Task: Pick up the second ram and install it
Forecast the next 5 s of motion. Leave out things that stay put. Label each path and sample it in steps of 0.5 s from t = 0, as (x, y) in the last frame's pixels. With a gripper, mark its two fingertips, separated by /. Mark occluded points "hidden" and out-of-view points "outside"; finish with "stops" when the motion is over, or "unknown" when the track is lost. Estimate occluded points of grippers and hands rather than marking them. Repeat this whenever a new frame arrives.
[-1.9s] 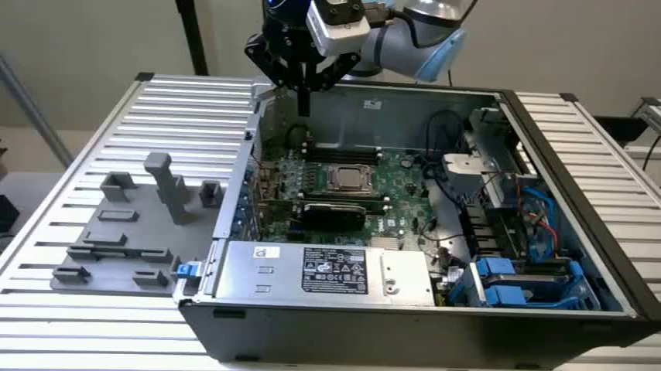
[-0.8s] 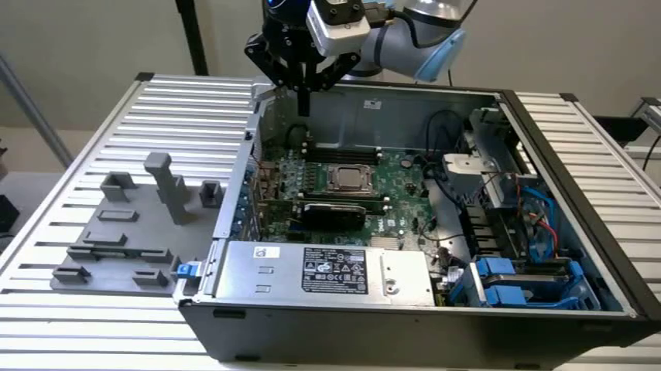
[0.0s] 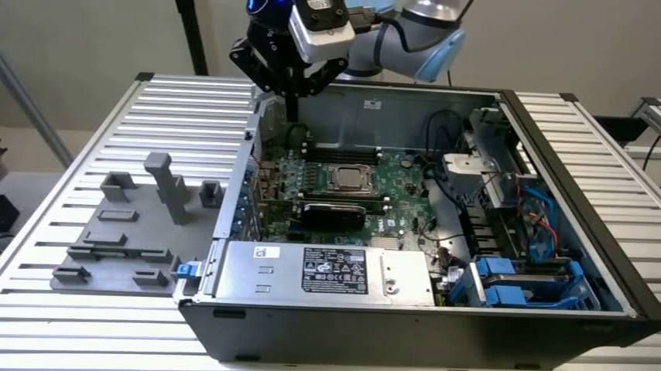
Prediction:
gripper: (295, 118)/(295, 118) (278, 122)/(277, 122) (259, 125)/(258, 125) (240, 127)/(239, 127) (220, 129)/(220, 129) (201, 131)/(200, 131) (182, 134)/(181, 134) (162, 137)/(162, 137) (144, 140)/(144, 140) (130, 144)/(130, 144) (118, 149)/(117, 149)

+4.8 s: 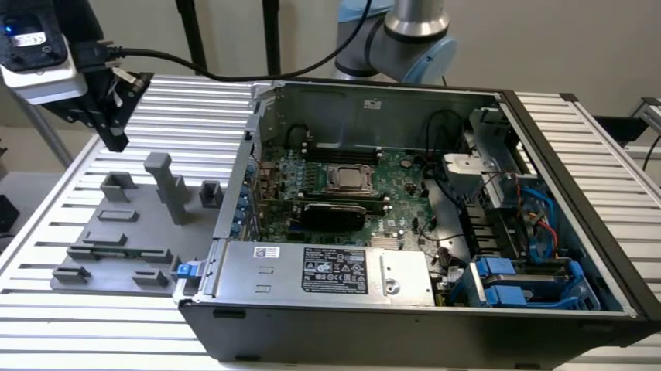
gripper: (123, 147)/(122, 147) (111, 153)/(111, 153) (101, 159)/(101, 159) (90, 164)/(90, 164) (81, 169)/(81, 169) (72, 172)/(72, 172) stops

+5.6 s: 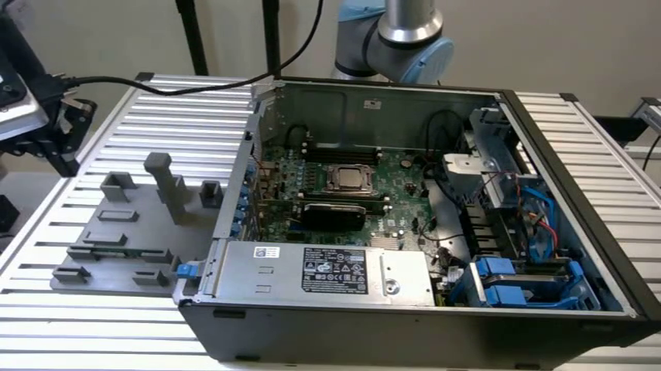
gripper: (73, 173)/(72, 173) (75, 173)/(74, 173) (78, 174)/(77, 174) (80, 175)/(79, 175) (80, 176)/(80, 177) (80, 178)/(79, 178) (80, 179)/(79, 179) (79, 180)/(79, 180) stops

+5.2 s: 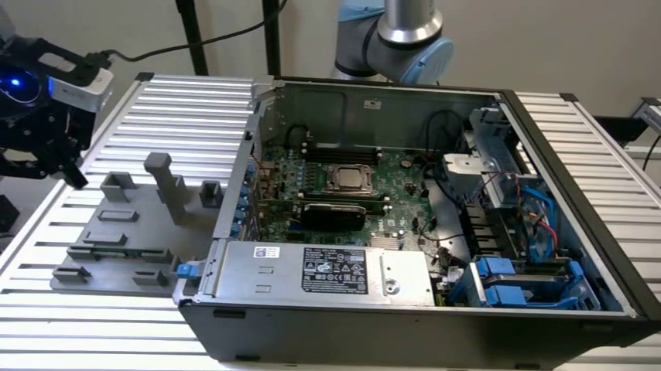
gripper: (79, 185)/(79, 185) (80, 186)/(79, 186) (80, 187)/(79, 188) (80, 189)/(79, 189) (80, 191)/(79, 191) (81, 193)/(81, 194) (87, 197)/(86, 197) (96, 202)/(96, 202) (101, 207)/(101, 208) (106, 210)/(103, 214) (112, 209)/(103, 224)

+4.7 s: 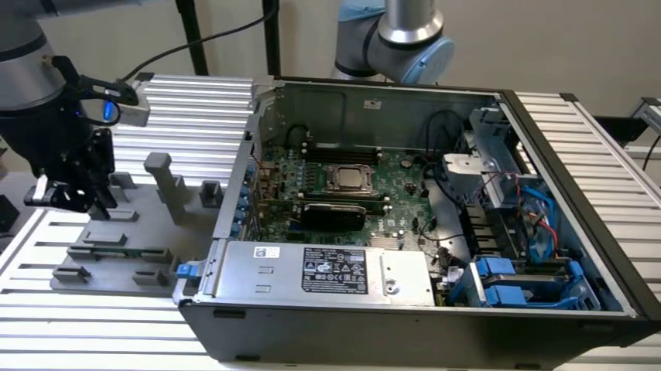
gripper: (108, 210)/(103, 218) (114, 209)/(103, 227) (117, 213)/(106, 232) (119, 218)/(108, 237) (121, 223)/(111, 241) (123, 227)/(113, 246) (125, 232)/(115, 251) (126, 237)/(116, 256) (128, 243)/(118, 262) stops

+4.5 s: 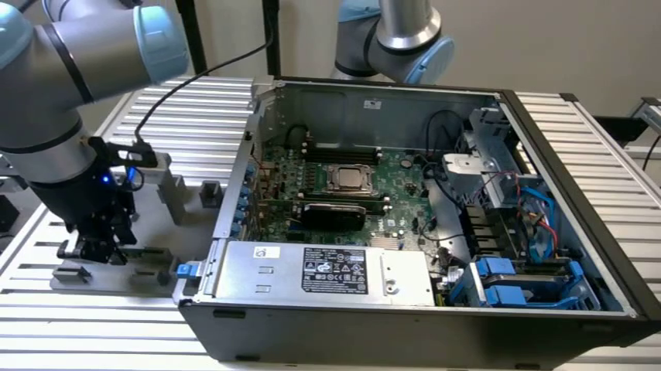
gripper: (129, 246)/(119, 265) (129, 247)/(120, 264) (127, 251)/(122, 261) (128, 250)/(123, 260) (127, 251)/(122, 261) (125, 253)/(123, 258) (125, 254)/(124, 256) (125, 254)/(124, 256) (125, 254)/(124, 256) (124, 253)/(123, 255) (121, 248)/(120, 250)

